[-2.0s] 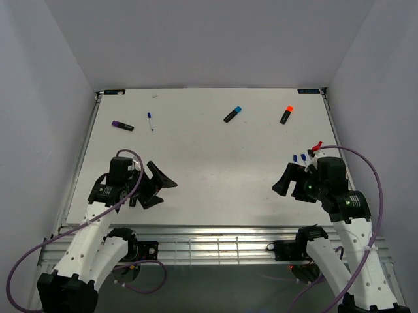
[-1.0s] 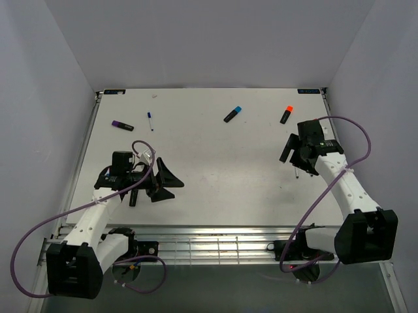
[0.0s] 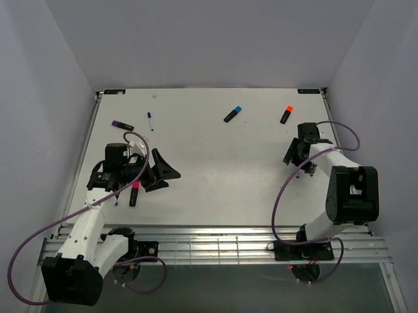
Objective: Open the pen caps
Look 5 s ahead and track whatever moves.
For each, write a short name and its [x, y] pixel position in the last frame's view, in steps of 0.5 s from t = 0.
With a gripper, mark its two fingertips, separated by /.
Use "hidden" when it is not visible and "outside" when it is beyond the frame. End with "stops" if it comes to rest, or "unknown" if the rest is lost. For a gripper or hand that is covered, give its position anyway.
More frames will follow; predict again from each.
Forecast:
white pen with blue end: [297, 168] [297, 168] [283, 166] [245, 172] [224, 186] [214, 188] [211, 187] [210, 188] hidden [225, 185] [232, 175]
blue pen cap: hidden hidden hidden [243, 162] [220, 175] [210, 178] [208, 176] hidden hidden [204, 145] [217, 145]
robot's left gripper: [169, 183]/[180, 175] [169, 185]/[180, 175] [165, 181]/[175, 172] [175, 173]/[184, 167] [200, 174]/[211, 171] [202, 171]/[211, 168] [204, 178]/[211, 175] [206, 176]/[209, 175] [193, 158]/[195, 156] [207, 147]/[209, 146] [227, 140]/[229, 139]
robot's right gripper: [289, 165]/[304, 171] [289, 169]/[299, 173] [286, 171]/[286, 171] [245, 178]/[245, 178] [223, 191]/[223, 191] [215, 193]/[215, 193] [211, 191]/[211, 191] [209, 193]/[209, 193] [214, 200]/[214, 200] [230, 181]/[230, 181] [237, 174]/[237, 174]

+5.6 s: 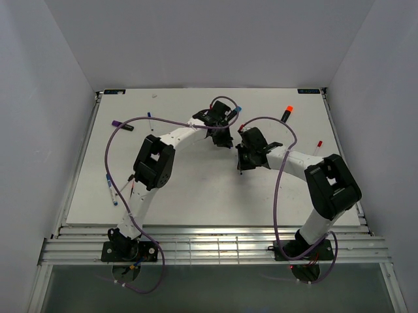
white pen with blue end: [240, 163] [255, 169] [270, 176] [262, 170] [257, 168] [256, 171] stops
blue pen cap: [231, 146] [224, 153] [218, 159] [209, 172] [203, 179] stops
robot's left gripper: [229, 147]/[232, 146] [228, 150]/[231, 149] [217, 160]/[219, 159] [203, 176]/[206, 176] [202, 180]/[204, 180] [198, 179]/[208, 178] [195, 176]/[206, 174] [195, 164]/[207, 164] [202, 169]/[212, 170] [201, 168]/[211, 169] [199, 165]/[209, 166]
robot's right gripper: [239, 168]/[239, 168] [246, 176]/[246, 176] [269, 181]/[269, 181] [260, 172]/[260, 172] [257, 171]/[257, 171] [255, 174]/[257, 174] [253, 171]/[265, 171] [287, 145]/[303, 148] [301, 157]/[317, 161] [299, 168]/[313, 173] [301, 165]/[306, 167]

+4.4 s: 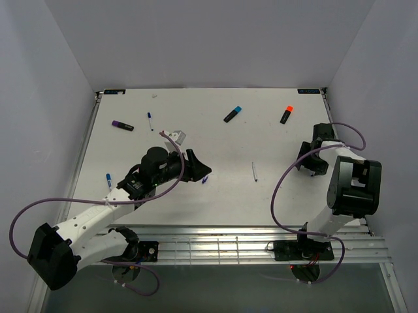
white pen with blue end: [308, 166] [308, 166] [283, 161] [261, 167] [239, 176] [218, 184] [212, 186] [213, 186] [211, 182] [205, 182] [199, 168]
blue pen cap: hidden hidden hidden hidden hidden [208, 177] [209, 176] [210, 176] [207, 173] [199, 172] [191, 157]
robot's left gripper: [201, 168]/[211, 169] [199, 165]/[209, 167] [196, 166]/[206, 165] [196, 170]/[205, 169] [204, 173]/[212, 171] [207, 176]/[215, 174] [209, 174]/[211, 173] [209, 173]/[211, 172] [204, 168]/[206, 167] [196, 169]/[198, 167] [190, 156]/[191, 155]
robot's right gripper: [300, 169]/[314, 174] [300, 165]/[308, 168] [286, 161]/[286, 161] [248, 164]/[249, 164] [219, 184]/[219, 184] [211, 185]/[212, 185] [210, 186]/[211, 186] [211, 186]/[211, 186] [209, 182]/[209, 182] [204, 181]/[205, 181] [203, 190]/[211, 186]

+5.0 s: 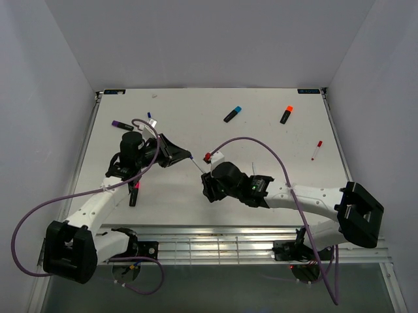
white pen with blue end: [199, 167] [199, 169] [200, 171] [202, 172] [209, 171] [212, 186] [241, 164] [264, 162] [266, 165] [262, 169] [262, 171]
blue pen cap: [191, 156] [191, 158] [193, 161] [196, 162] [200, 157] [184, 139] [191, 160] [196, 178] stops
robot's left gripper: [189, 154]/[190, 153] [189, 156]/[190, 155] [193, 160]/[195, 159] [193, 160]/[195, 159] [199, 158]/[200, 157] [179, 136]/[179, 135] [187, 157]/[189, 156] [196, 180]/[198, 180] [197, 178]/[199, 178] [196, 178]/[201, 177] [195, 178]/[203, 176]
robot's right gripper: [204, 192]/[212, 187] [202, 190]/[213, 183] [194, 180]/[197, 177] [200, 176]/[201, 176] [208, 173]/[209, 173] [212, 193]/[212, 193] [237, 165]/[237, 165] [265, 168]/[266, 168] [265, 173]/[266, 173] [260, 174]/[261, 174] [258, 173]/[262, 173]

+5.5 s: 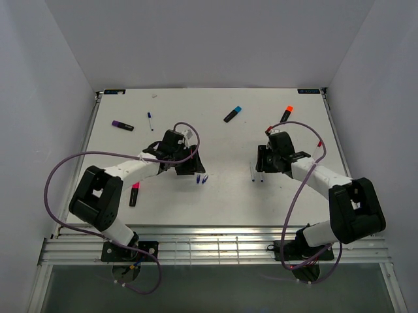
white pen with red end: [316, 151] [316, 151] [316, 151] [316, 151] [316, 151] [300, 150] [257, 154] [227, 176] [221, 178] [217, 181] [217, 180]
red pen cap: [319, 144] hidden hidden hidden hidden hidden [255, 144] [222, 166] [216, 169] [213, 170] [212, 170]
robot's left gripper: [194, 173]/[205, 171] [198, 169]/[207, 168] [205, 169]/[213, 168] [207, 171]/[214, 170] [207, 172]/[214, 171] [205, 171]/[212, 171] [206, 171]/[214, 168] [211, 169]/[219, 165] [213, 169]/[220, 165] stops
robot's right gripper: [257, 168]/[265, 168] [274, 152]/[288, 154] [312, 140]/[329, 147] [311, 146]/[325, 153] [313, 154]/[319, 156] [308, 151]/[308, 151] [252, 159]/[252, 159] [226, 179]/[226, 179] [220, 181]/[220, 181] [218, 182]/[218, 182] [213, 182]/[218, 180]

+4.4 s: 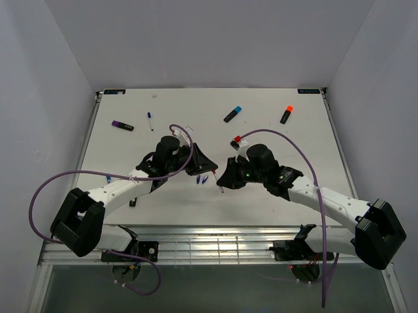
white pen with red end: [217, 181] [217, 180] [218, 180] [222, 178] [232, 172] [264, 162] [271, 170] [269, 169] [266, 169] stops
red pen cap: [213, 170] [212, 170] [209, 165] [201, 153] [190, 159] [185, 178] [191, 184] [194, 180] stops
robot's left gripper: [216, 167]/[217, 167] [216, 168]/[217, 167] [214, 163]/[216, 162] [212, 157]/[214, 156] [188, 149]/[190, 148] [186, 177]/[188, 176] [191, 183]/[193, 182] [194, 178]/[196, 177] [194, 177]/[198, 176] [193, 176]/[201, 173] [187, 177]/[197, 174]
robot's right gripper: [217, 182]/[218, 182] [214, 182]/[220, 180] [215, 176]/[215, 176] [217, 171]/[218, 170] [223, 184]/[224, 184] [262, 162]/[262, 162] [268, 171]/[269, 171] [268, 170]/[268, 170] [264, 168]/[268, 168] [264, 168]/[269, 168] [263, 152]/[269, 152]

